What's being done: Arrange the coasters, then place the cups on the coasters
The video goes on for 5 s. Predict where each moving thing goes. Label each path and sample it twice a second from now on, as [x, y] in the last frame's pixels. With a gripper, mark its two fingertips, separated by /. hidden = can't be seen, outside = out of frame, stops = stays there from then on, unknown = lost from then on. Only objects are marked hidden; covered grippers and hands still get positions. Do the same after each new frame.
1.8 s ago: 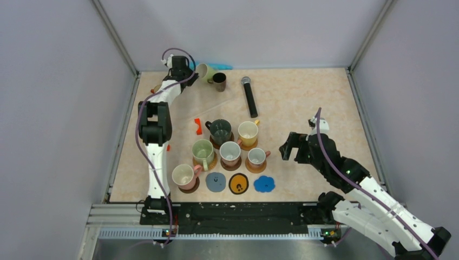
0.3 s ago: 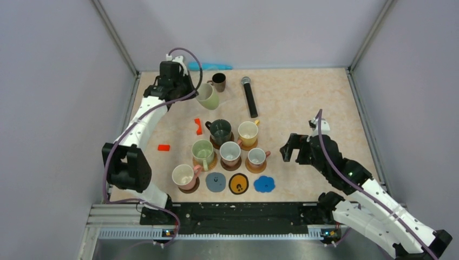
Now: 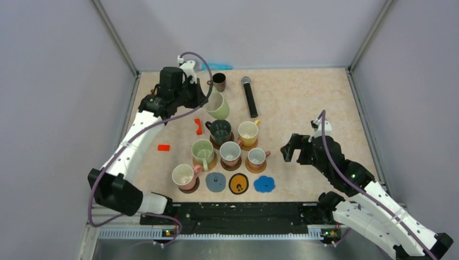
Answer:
light green mug with white interior: [217, 106] [231, 141] [242, 161] [255, 170] [269, 180] [271, 181] [254, 185] [244, 178] stops
robot's left gripper: [206, 100]/[207, 100] [223, 130]/[223, 130] [238, 149]/[238, 149] [262, 168]/[262, 168] [271, 172]/[271, 172] [273, 171]/[273, 171] [257, 174]/[257, 174] [244, 167]/[244, 167] [240, 168]/[240, 168] stops
robot's right gripper: [282, 148]/[303, 149] [282, 148]/[302, 149] [284, 138]/[304, 139] [289, 134]/[310, 136] [296, 133]/[316, 136] stops

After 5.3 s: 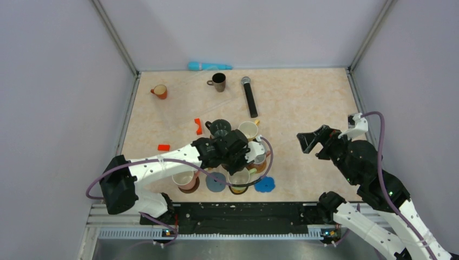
small orange cup: [160, 91] [160, 91] [160, 91] hidden [160, 91] [161, 92] [162, 92] [166, 94] [179, 96] [203, 97] [237, 115]
robot's left gripper: [240, 165]/[242, 170] [239, 161]/[242, 168] [215, 106]/[235, 120] [157, 93]/[170, 87] [151, 98]/[155, 93] [154, 94]/[158, 89] [156, 99]/[160, 94] [158, 97]/[158, 97] [167, 97]/[167, 97] [199, 98]/[199, 98] [234, 114]/[234, 114]
robot's right gripper: [299, 133]/[319, 136] [299, 133]/[319, 137] [293, 140]/[313, 142] [286, 143]/[305, 145] [284, 144]/[303, 145] [283, 143]/[304, 144] [284, 143]/[305, 144] [284, 143]/[305, 144] [288, 144]/[309, 145] [291, 142]/[312, 144] [295, 141]/[316, 144]

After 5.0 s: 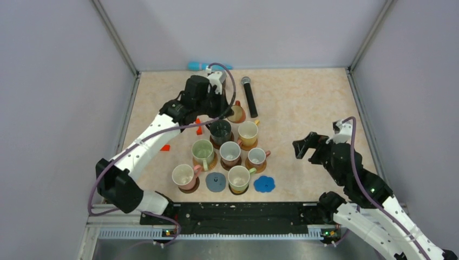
small orange cup: [236, 113] [254, 146] [265, 170] [269, 181] [269, 182] stops
small pink mug with pale blue-white interior: [257, 157] [257, 157] [257, 157] hidden hidden hidden hidden hidden hidden hidden [273, 165]
robot's left gripper: [231, 111]/[231, 112] [252, 140]/[253, 141] [266, 168]/[266, 169] [268, 176]/[268, 176] [268, 178]/[268, 178] [267, 177]/[267, 177] [266, 177]/[267, 177] [266, 177]/[266, 178] [266, 175]/[266, 179] [265, 159]/[270, 179] [257, 126]/[270, 145]
robot's right gripper: [294, 141]/[315, 144] [297, 141]/[318, 144] [308, 138]/[328, 145] stops

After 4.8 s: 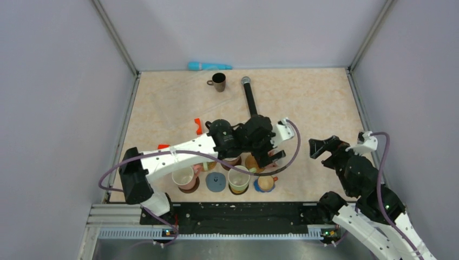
small pink mug with pale blue-white interior: [269, 157] [278, 173] [281, 172] [280, 172] [278, 171] [288, 152] [280, 153] hidden hidden hidden hidden
robot's left gripper: [262, 137]/[272, 159] [233, 109]/[252, 121] [193, 108]/[214, 114] [208, 131]/[223, 140] [200, 131]/[214, 140] [183, 131]/[202, 138] [165, 132]/[188, 136] [161, 131]/[185, 133] stops
robot's right gripper: [311, 139]/[331, 146] [300, 143]/[318, 148] [286, 161]/[299, 172] [283, 165]/[290, 176] [284, 165]/[286, 168] [291, 150]/[292, 150] [278, 149]/[279, 149] [260, 151]/[261, 151] [251, 153]/[252, 153] stops

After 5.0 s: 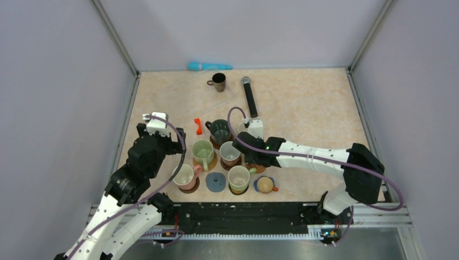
robot's right gripper: [249, 155]/[250, 155] [243, 149]/[251, 148] [253, 152]/[264, 149] [264, 176]/[272, 172] [267, 181]/[272, 179] [267, 181]/[270, 179] [269, 179]/[270, 179] [271, 178]/[272, 178] [272, 177]/[272, 177] [270, 177]/[273, 176] [259, 167]/[279, 160]

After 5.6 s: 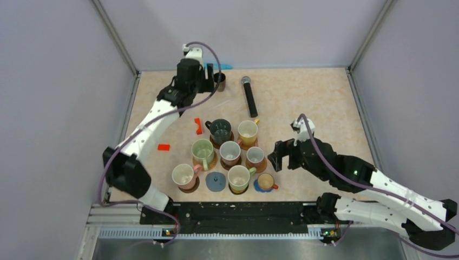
dark brown mug: [219, 82] [219, 82] [219, 82] [221, 83] [221, 83] [221, 83] [219, 85] [213, 94] [207, 104] [206, 127] [206, 152]
robot's left gripper: [193, 82]/[211, 82] [203, 75]/[215, 75] [210, 79]/[220, 79] [214, 78]/[219, 78] [214, 78]/[219, 78] [215, 79]/[217, 79] [213, 78]/[214, 78] [204, 77]/[205, 77] [199, 98]/[199, 98] [195, 132]/[196, 132] [196, 159]/[196, 159]

